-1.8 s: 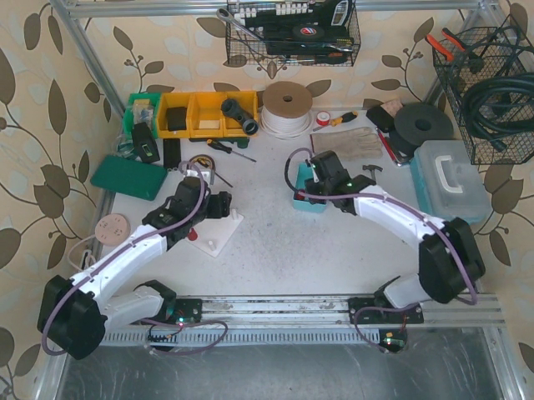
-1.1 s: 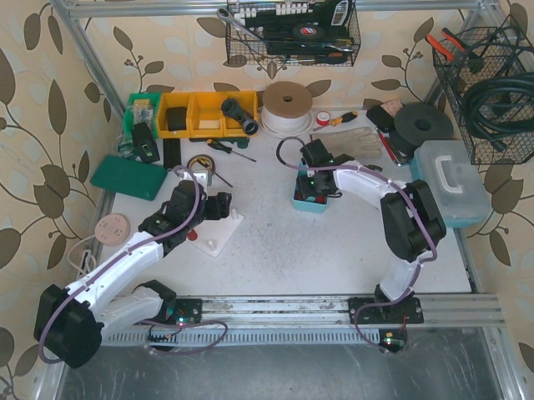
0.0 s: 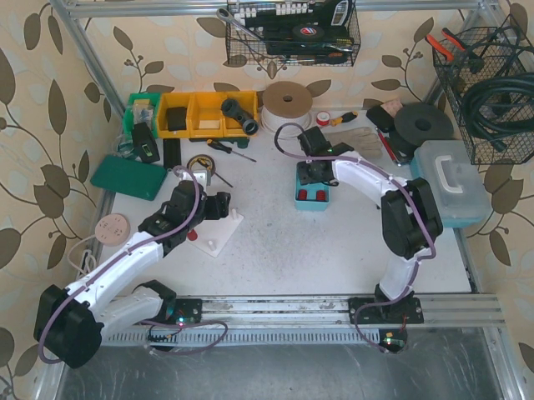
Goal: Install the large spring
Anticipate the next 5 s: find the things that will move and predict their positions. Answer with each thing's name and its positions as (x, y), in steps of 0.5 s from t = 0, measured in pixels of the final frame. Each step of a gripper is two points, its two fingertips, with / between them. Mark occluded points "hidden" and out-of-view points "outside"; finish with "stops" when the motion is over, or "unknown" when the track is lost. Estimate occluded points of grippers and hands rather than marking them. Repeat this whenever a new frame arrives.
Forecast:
large red spring: (302, 195) (302, 195) (302, 195) (302, 195) (302, 195) hidden (306, 195) hidden (282, 182) (259, 192) (252, 188)
robot's left gripper: (205, 196)/(229, 196) (222, 195)/(244, 197) (222, 202)/(243, 205) (203, 207)/(227, 202) (205, 193)/(232, 193) (201, 194)/(228, 194) (199, 192)/(227, 193) (197, 193)/(222, 192) (224, 186)/(241, 181) (241, 180)/(259, 174) (246, 185)/(258, 180)
robot's right gripper: (302, 177)/(317, 175) (304, 172)/(317, 168) (309, 180)/(322, 175) (311, 188)/(322, 184) (302, 192)/(313, 191) (298, 199)/(309, 199) (301, 197)/(309, 197) (305, 174)/(313, 174) (281, 186)/(287, 180) (255, 201)/(259, 193) (250, 194)/(254, 186)

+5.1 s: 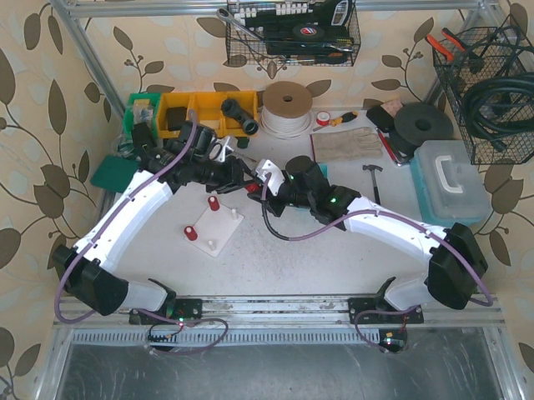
large red spring: (252, 188) (250, 182) (249, 182) (249, 189) (220, 212) hidden hidden hidden hidden (214, 247) (214, 246)
robot's left gripper: (245, 185)/(257, 180) (243, 189)/(257, 183) (248, 187)/(256, 183) (246, 189)/(254, 185) (211, 212)/(221, 209) (204, 240)/(214, 238) (205, 237)/(215, 235) (207, 239)/(217, 237) (205, 239)/(215, 237) (207, 242)/(218, 240) (203, 224)/(230, 221)
robot's right gripper: (250, 194)/(254, 186) (247, 190)/(251, 182) (246, 190)/(250, 182) (243, 197)/(252, 180) (264, 202)/(285, 177) (283, 194)/(310, 175) (288, 192)/(316, 173) (290, 193)/(317, 174) (293, 190)/(321, 172) (293, 191)/(321, 172) (298, 181)/(328, 172)

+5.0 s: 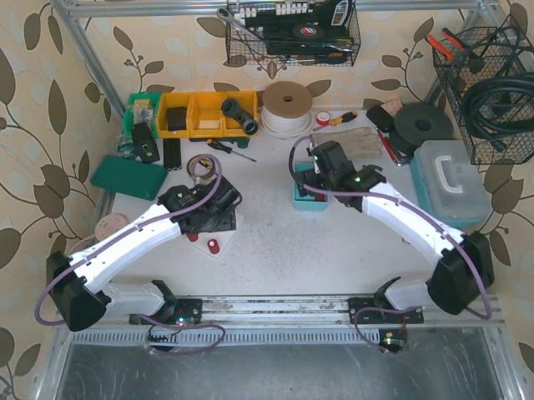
large red spring: (320, 196) (320, 196) (320, 196) (318, 196) (315, 195) (314, 195) (310, 195) hidden (286, 175) (263, 183) (259, 187)
robot's left gripper: (203, 222)/(230, 220) (192, 205)/(222, 206) (184, 203)/(214, 206) (181, 203)/(212, 205) (181, 203)/(212, 205) (182, 202)/(212, 205) (183, 201)/(214, 204) (183, 199)/(213, 199) (201, 186)/(223, 181) (237, 175)/(250, 171) (251, 181)/(264, 178)
robot's right gripper: (298, 180)/(329, 172) (317, 186)/(323, 186) (315, 194)/(322, 194) (311, 195)/(319, 195) (309, 189)/(319, 189) (308, 198)/(320, 199) (307, 194)/(315, 194) (308, 171)/(317, 171) (283, 178)/(289, 172) (259, 190)/(263, 181) (255, 192)/(259, 184)

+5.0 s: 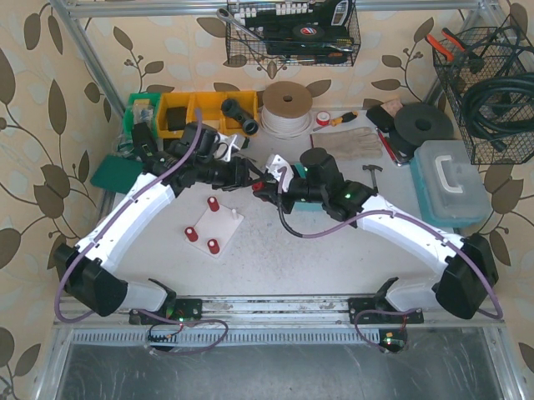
large red spring: (259, 187) (256, 185) (257, 185) (256, 190) (260, 200) (240, 202) (234, 203) (233, 209) (234, 208) (234, 213) (235, 217)
robot's left gripper: (252, 181)/(264, 178) (252, 186)/(265, 184) (257, 191)/(265, 189) (256, 194)/(263, 192) (254, 196)/(262, 193) (231, 193)/(240, 192) (227, 197)/(237, 197) (228, 203)/(237, 203) (229, 202)/(238, 203) (230, 207)/(239, 208) (223, 204)/(245, 206)
robot's right gripper: (255, 193)/(259, 184) (254, 192)/(258, 184) (255, 196)/(259, 188) (254, 200)/(259, 189) (261, 209)/(277, 180) (292, 186)/(320, 171) (300, 186)/(329, 174) (301, 186)/(331, 174) (304, 185)/(334, 173) (305, 185)/(335, 173) (311, 186)/(342, 174)

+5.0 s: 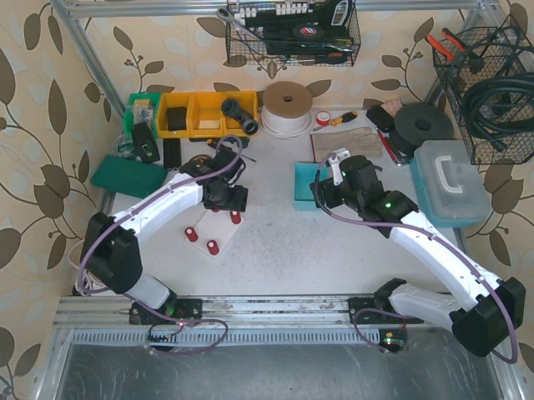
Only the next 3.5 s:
robot's left gripper: (223, 204)/(245, 205) (204, 175)/(230, 181) (163, 163)/(192, 167) (153, 192)/(179, 193) (154, 189)/(179, 188) (158, 191)/(184, 191) stops
robot's right gripper: (311, 186)/(343, 174) (351, 166)/(389, 163) (355, 190)/(390, 186) (367, 194)/(400, 194) (364, 186)/(396, 186) (354, 178)/(384, 174) (357, 180)/(388, 178) (357, 180)/(388, 178)

